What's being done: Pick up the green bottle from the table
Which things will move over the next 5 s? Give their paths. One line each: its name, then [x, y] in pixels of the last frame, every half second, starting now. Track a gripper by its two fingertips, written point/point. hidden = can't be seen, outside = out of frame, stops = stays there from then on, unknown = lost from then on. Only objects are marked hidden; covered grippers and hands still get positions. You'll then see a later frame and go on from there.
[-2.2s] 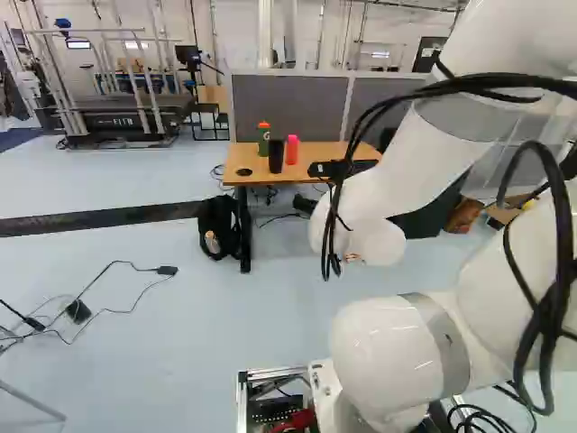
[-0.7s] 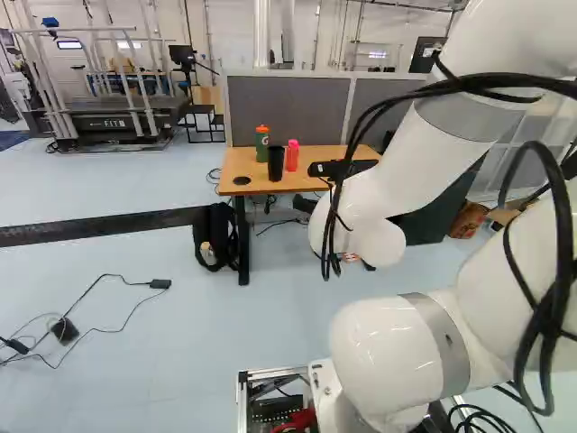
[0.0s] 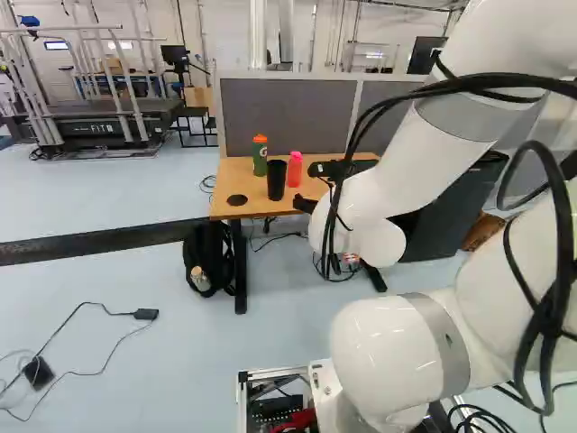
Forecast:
green bottle with orange cap: [260, 155] [285, 163] [298, 168] stops
black two-finger gripper: [296, 200]/[359, 200] [296, 200]/[359, 200] [295, 200]/[359, 200] [294, 194]/[356, 195] [293, 183]/[351, 184] [291, 169]/[344, 170] [288, 162]/[337, 163] [287, 162]/[332, 163] [286, 164]/[329, 165] [285, 165]/[325, 166] [283, 167]/[321, 168]

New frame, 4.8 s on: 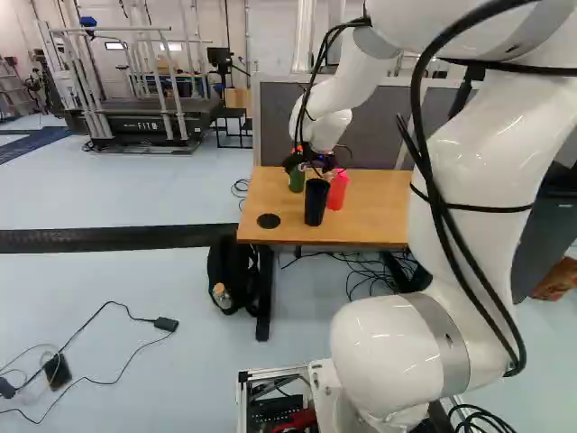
green bottle with orange cap: [298, 170] [298, 170] [298, 170] [298, 170] [298, 170] [298, 169] [299, 165] [301, 159] [302, 154] [304, 149] [305, 145]
black two-finger gripper: [284, 166]/[323, 167] [282, 168]/[319, 169] [281, 172]/[316, 172] [281, 175]/[315, 175] [283, 175]/[312, 175] [288, 174]/[308, 175] [289, 170]/[309, 171] [290, 164]/[311, 165] [291, 158]/[313, 159] [292, 152]/[314, 153] [292, 147]/[316, 148]

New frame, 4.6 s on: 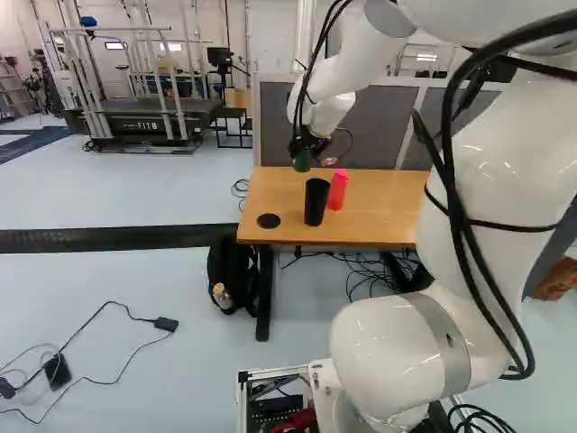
green bottle with orange cap: [304, 148] [305, 144] [305, 141] [306, 138] [306, 138] [306, 139] [306, 140] [306, 141] [307, 144] [308, 152] [311, 162]
black two-finger gripper: [292, 151]/[315, 152] [292, 147]/[316, 147] [291, 142]/[317, 143] [290, 140]/[317, 141] [290, 140]/[317, 141] [290, 140]/[317, 141] [290, 140]/[317, 141] [290, 141]/[318, 142] [290, 144]/[319, 145] [292, 152]/[322, 153] [295, 164]/[326, 165]

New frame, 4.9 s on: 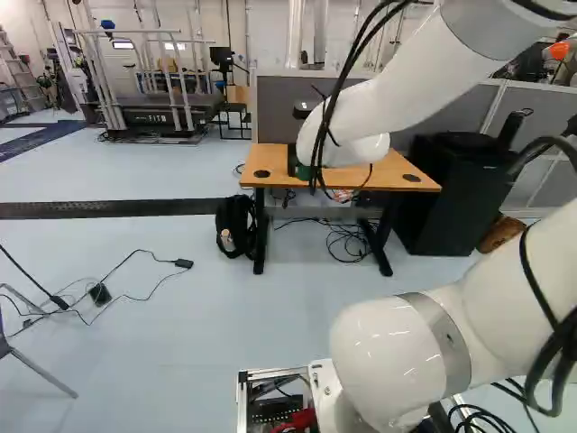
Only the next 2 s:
green bottle with orange cap: [310, 160] [314, 171] [318, 181] [323, 192] [325, 196]
black two-finger gripper: [294, 161]/[325, 162] [298, 174]/[330, 175] [302, 186]/[335, 187] [306, 195]/[340, 196] [307, 199]/[342, 200]

